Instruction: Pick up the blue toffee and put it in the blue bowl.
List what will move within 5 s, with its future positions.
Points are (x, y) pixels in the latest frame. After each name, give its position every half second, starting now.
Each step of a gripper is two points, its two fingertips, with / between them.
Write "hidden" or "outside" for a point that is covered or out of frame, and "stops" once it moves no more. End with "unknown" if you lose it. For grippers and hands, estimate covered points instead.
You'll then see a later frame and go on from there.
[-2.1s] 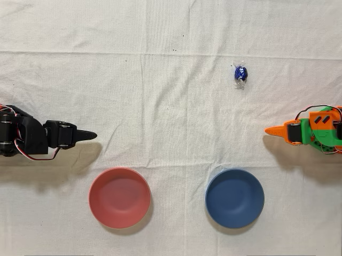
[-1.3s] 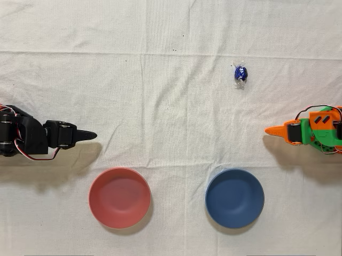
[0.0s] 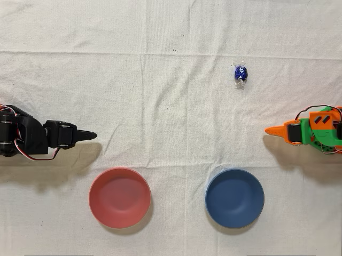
blue wrapped toffee: (241, 75) (241, 75) (241, 75) (241, 75) (241, 75) (241, 75) (241, 74) (240, 74) (240, 73) (242, 77) (243, 98)
gripper: (264, 131)/(264, 131) (266, 126)/(266, 126) (267, 111)/(267, 111) (272, 78)/(272, 78) (266, 71)/(260, 65) (252, 74)/(242, 67) (244, 77)/(232, 69) (240, 80)/(229, 74) (240, 79)/(234, 76) (242, 84)/(235, 81) (244, 103)/(237, 102)

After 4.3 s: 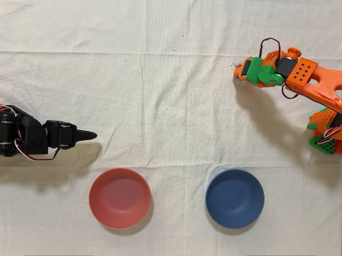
blue wrapped toffee: (240, 73) (245, 83) (241, 119) (238, 163) (237, 192) (233, 194) (226, 186) (223, 183) stops
gripper: (240, 79)/(234, 76) (244, 92)/(238, 90) (242, 122)/(235, 123) (240, 168)/(235, 172) (244, 200)/(240, 206) (238, 204)/(231, 212) (240, 202)/(228, 214) (245, 189)/(244, 190) (254, 143)/(254, 143) (264, 119)/(264, 119) (264, 127)/(264, 127)

